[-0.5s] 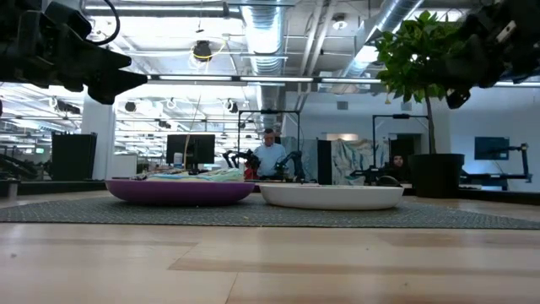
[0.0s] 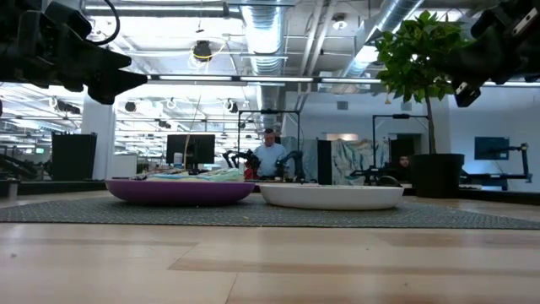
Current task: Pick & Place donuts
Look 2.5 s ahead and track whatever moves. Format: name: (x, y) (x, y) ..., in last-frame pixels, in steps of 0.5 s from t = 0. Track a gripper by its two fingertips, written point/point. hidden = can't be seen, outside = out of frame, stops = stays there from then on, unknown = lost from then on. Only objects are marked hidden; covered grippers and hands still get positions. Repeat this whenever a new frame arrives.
robot's right gripper: (432, 65)/(432, 65) (427, 69)/(427, 69) (427, 74)/(427, 74) stops

